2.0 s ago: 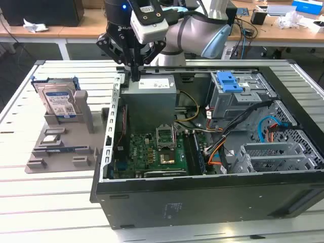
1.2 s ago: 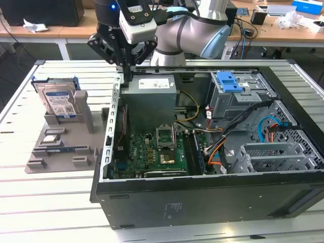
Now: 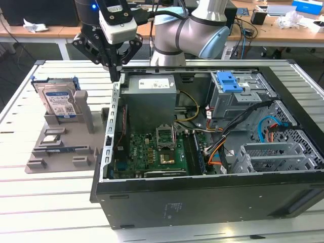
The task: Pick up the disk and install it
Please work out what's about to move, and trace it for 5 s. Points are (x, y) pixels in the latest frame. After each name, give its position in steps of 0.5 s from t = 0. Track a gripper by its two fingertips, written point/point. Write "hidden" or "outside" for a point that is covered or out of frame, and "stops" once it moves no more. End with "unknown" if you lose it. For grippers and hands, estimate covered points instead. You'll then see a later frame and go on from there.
gripper: (120, 80)/(119, 80) (116, 80)/(116, 80) (111, 81)/(111, 81) (106, 81)/(106, 81) (101, 81)/(101, 81) (97, 81)/(97, 81) (93, 81)/(93, 81) (90, 81)/(89, 81) (85, 81)/(85, 81) (83, 81)/(83, 81) (77, 80)/(77, 80)

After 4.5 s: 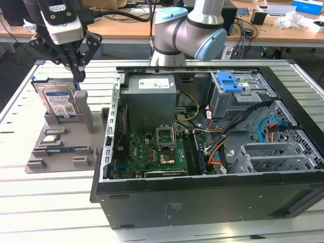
gripper: (83, 81)/(83, 81) (77, 80)/(77, 80) (72, 80)/(72, 80) (69, 79)/(69, 79) (67, 78)/(67, 78) (62, 77)/(61, 77) (55, 76)/(55, 76) (48, 75)/(48, 75) (42, 74)/(42, 74) (38, 73)/(38, 73) (33, 72)/(33, 72)

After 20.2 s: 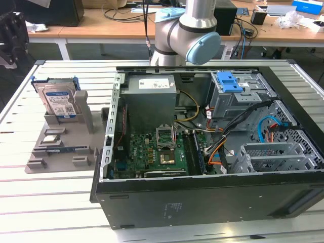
gripper: (27, 68)/(22, 76) (28, 66)/(20, 78) (30, 63)/(23, 75) (32, 61)/(25, 73) (32, 61)/(26, 72) (33, 60)/(26, 71) (34, 60)/(27, 71) (34, 60)/(28, 71) (35, 61)/(29, 72) (36, 63)/(30, 74) (40, 68)/(34, 79)

